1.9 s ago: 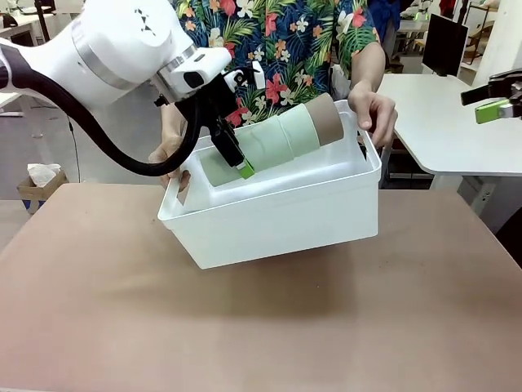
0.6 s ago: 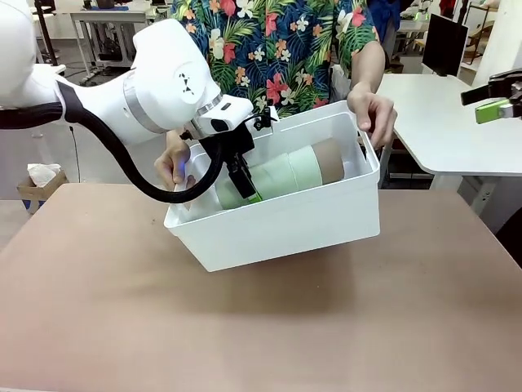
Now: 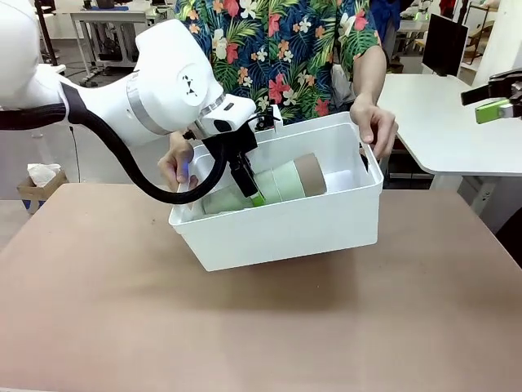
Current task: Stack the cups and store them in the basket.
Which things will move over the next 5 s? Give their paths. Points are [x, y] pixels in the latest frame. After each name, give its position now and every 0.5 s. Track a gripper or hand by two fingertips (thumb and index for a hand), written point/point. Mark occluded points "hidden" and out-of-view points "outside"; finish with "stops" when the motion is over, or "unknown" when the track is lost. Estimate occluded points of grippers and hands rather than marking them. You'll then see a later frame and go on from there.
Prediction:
white plastic basket: [277, 191] [280, 190] [279, 189] [279, 176] [280, 172] [280, 172] [280, 166] [275, 157] [278, 147] [295, 138] [338, 120]
stack of green and brown cups: [265, 189] [265, 197] [263, 194] [256, 180] [258, 176] [258, 176] [259, 171] [258, 163] [260, 153] [274, 143] hidden
hand on the left: [183, 180]/[176, 191] [184, 177]/[179, 190] [183, 170]/[178, 185] [179, 133]/[173, 151] [179, 131]/[172, 149] [179, 131]/[173, 149] [182, 126]/[176, 144] [187, 119]/[181, 135] [197, 114]/[194, 130] [217, 110]/[219, 128] [285, 97]/[287, 114]
hand on the right: [368, 140]/[377, 156] [372, 136]/[381, 152] [373, 140]/[382, 154] [378, 144]/[387, 158] [379, 136]/[387, 150] [380, 136]/[388, 150] [377, 131]/[385, 146] [365, 124]/[373, 138] [354, 117]/[362, 129] [358, 102]/[366, 111] [382, 82]/[390, 89]
robot's left gripper: [262, 205]/[257, 184] [254, 186]/[251, 166] [209, 125]/[216, 113] [58, 70]/[82, 60] [2, 72]/[34, 60] [12, 73]/[43, 61] stops

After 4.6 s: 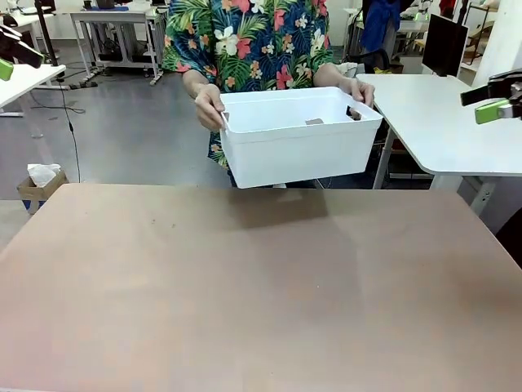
white plastic basket: [299, 136] [347, 115] [395, 94] [426, 81] [432, 79] [438, 82] [447, 92] [451, 98] stops
hand on the left: [221, 109]/[224, 127] [301, 94]/[303, 110] [381, 79]/[382, 93] [435, 71]/[434, 82] [450, 72]/[446, 80] [463, 76]/[458, 84] [473, 83]/[468, 96] [476, 89]/[473, 105] [457, 95]/[459, 113] [389, 128]/[385, 138] [357, 144]/[354, 156]
hand on the right: [359, 99]/[368, 107] [387, 78]/[396, 84] [416, 57]/[424, 61] [430, 45]/[438, 48] [423, 46]/[431, 49] [422, 50]/[430, 54] [429, 60]/[438, 63] [432, 67]/[441, 70] [431, 69]/[440, 70] outside outside

